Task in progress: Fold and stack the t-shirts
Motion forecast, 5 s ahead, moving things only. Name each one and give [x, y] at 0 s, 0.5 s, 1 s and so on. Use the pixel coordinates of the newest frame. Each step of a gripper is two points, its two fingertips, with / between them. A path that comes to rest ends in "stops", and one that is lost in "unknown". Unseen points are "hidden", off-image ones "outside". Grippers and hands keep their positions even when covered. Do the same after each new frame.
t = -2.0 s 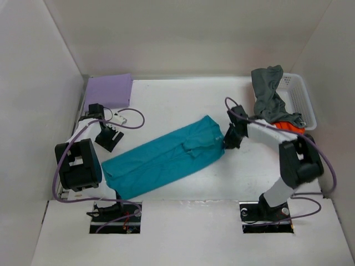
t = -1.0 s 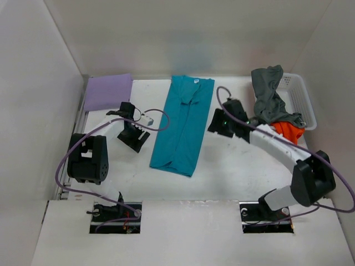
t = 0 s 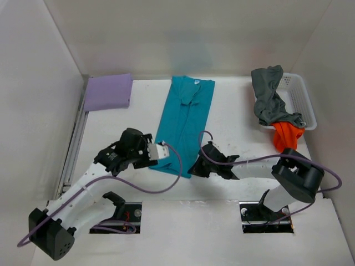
teal t-shirt: [184, 126] [188, 131] [190, 134] [190, 134] [190, 132] [190, 126] [190, 117] [190, 115] stops
robot's left gripper: [143, 143]/[146, 158] [160, 176]/[150, 188] [172, 177]/[165, 185] [173, 178]/[166, 186] [171, 182]/[169, 184] [172, 163]/[171, 165] [171, 125]/[171, 127] [175, 116]/[175, 118] [174, 113]/[174, 117] [165, 93]/[168, 107] [166, 137]/[164, 150]
robot's right gripper: [189, 171]/[189, 171] [203, 179]/[203, 179] [207, 181]/[210, 183] [206, 181]/[209, 183] [206, 183]/[207, 183] [200, 166]/[200, 166] [206, 132]/[206, 132] [209, 122]/[209, 122] [208, 119]/[211, 120] [217, 114]/[222, 118] [207, 143]/[215, 147]

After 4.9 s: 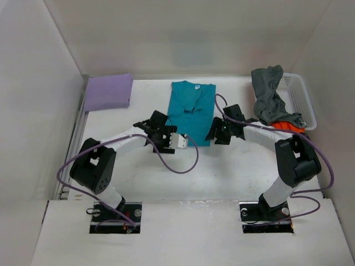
teal t-shirt: [189, 114] [189, 114] [190, 115] [190, 133] [190, 165] [187, 177] [189, 176] [190, 174] [190, 174] [189, 169] [189, 166]
robot's left gripper: [166, 135]/[165, 148] [168, 134]/[166, 145] [169, 140]/[169, 143] [165, 155]/[165, 157] [164, 169]/[163, 171] [172, 154]/[172, 155] [178, 147]/[179, 149] [177, 134]/[181, 143] [178, 144]/[183, 154] [170, 139]/[177, 145] [161, 135]/[171, 143]
robot's right gripper: [206, 139]/[215, 142] [207, 142]/[214, 146] [207, 147]/[207, 147] [205, 160]/[205, 160] [207, 188]/[207, 188] [215, 174]/[215, 174] [217, 171]/[217, 171] [229, 154]/[231, 155] [216, 172]/[216, 172] [221, 159]/[221, 159] [214, 161]/[221, 166]

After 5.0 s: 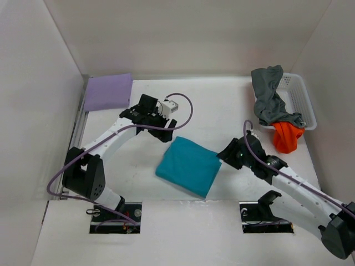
teal t-shirt: [189, 166] [189, 166] [180, 162] [173, 151] [162, 122] [139, 96] [122, 87] [116, 88] [113, 89] [111, 90] [110, 90]
robot's left gripper: [161, 131]/[172, 140] [161, 153]/[172, 159] [164, 156]/[172, 159] [156, 149]/[158, 149] [149, 115]/[151, 115] [130, 88]/[132, 89] [110, 76]/[112, 76] [99, 85]/[101, 85] [97, 86]/[99, 86] [80, 89]/[91, 91] [123, 89]/[136, 95]
robot's right gripper: [217, 155]/[223, 160] [207, 173]/[212, 177] [198, 169]/[199, 170] [204, 160]/[208, 162] [216, 147]/[221, 150] [221, 149]/[227, 152] [226, 153]/[231, 156] [227, 154]/[232, 158] [227, 156]/[233, 160] [226, 146]/[232, 149] [269, 104]/[279, 109]

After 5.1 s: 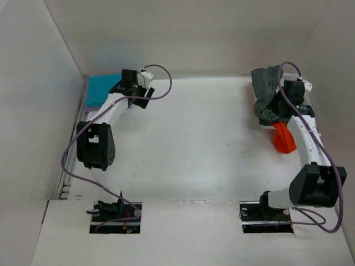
dark gray t-shirt: [272, 99] [272, 99] [273, 99] [248, 97] [188, 110] [155, 144] [153, 146] [153, 146] [151, 142] [170, 73] [170, 105]
robot's left gripper: [133, 96]/[145, 103] [134, 107]/[146, 114] [132, 108]/[144, 114] [128, 105]/[140, 111] [91, 99]/[106, 100] [102, 105]/[118, 108] [132, 131]/[141, 139] [138, 141]/[142, 145] [137, 140]/[138, 141] [122, 64]/[124, 65] [142, 131]/[147, 141]
robot's right gripper: [272, 106]/[282, 112] [267, 116]/[274, 120] [271, 117]/[271, 117] [267, 54]/[267, 54] [188, 47]/[188, 47] [222, 102]/[231, 104] [199, 127]/[208, 129] [193, 137]/[201, 140] [193, 140]/[193, 140] [227, 63]/[227, 63] [219, 112]/[219, 112]

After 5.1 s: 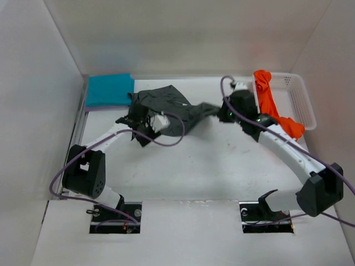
dark gray t-shirt: [169, 111] [175, 118] [179, 123] [180, 123] [180, 124] [174, 126] [169, 131] [166, 134] [166, 131] [170, 122] [187, 111]
robot's left gripper: [142, 132]/[147, 141] [138, 125]/[146, 136] [141, 117]/[151, 124] [140, 125]/[148, 130] [143, 132]/[145, 132] [131, 138]/[133, 139] [118, 151]/[120, 152] [116, 151]/[118, 152] [116, 153]/[118, 153] [115, 77]/[117, 78] [129, 124]/[130, 124]
robot's right gripper: [219, 113]/[219, 113] [221, 148]/[221, 148] [224, 155]/[227, 156] [229, 152]/[234, 155] [224, 146]/[230, 148] [219, 153]/[219, 153] [207, 170]/[210, 170] [216, 163]/[222, 165] [208, 176]/[208, 176] [239, 71]/[239, 71] [240, 129]/[240, 129]

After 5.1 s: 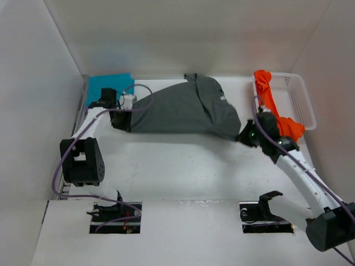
dark gray t-shirt: [189, 109] [186, 129] [182, 135] [181, 137] [181, 138] [181, 141] [183, 145] [187, 151] stops
robot's left gripper: [129, 130]/[131, 130] [125, 154]/[127, 154] [116, 155]/[119, 156] [113, 159]/[116, 161] [113, 161]/[116, 162] [112, 161]/[116, 162] [112, 169]/[115, 171] [115, 176]/[121, 182] [114, 130]/[124, 133] [133, 135]/[137, 137] [155, 138]/[156, 141]
robot's right gripper: [237, 137]/[237, 137] [221, 177]/[221, 177] [224, 184]/[224, 184] [223, 186]/[228, 189] [228, 158]/[236, 164] [224, 162]/[225, 163] [232, 176]/[232, 176] [240, 189]/[242, 190] [230, 144]/[239, 147] [215, 134]/[223, 137] [214, 140]/[221, 143]

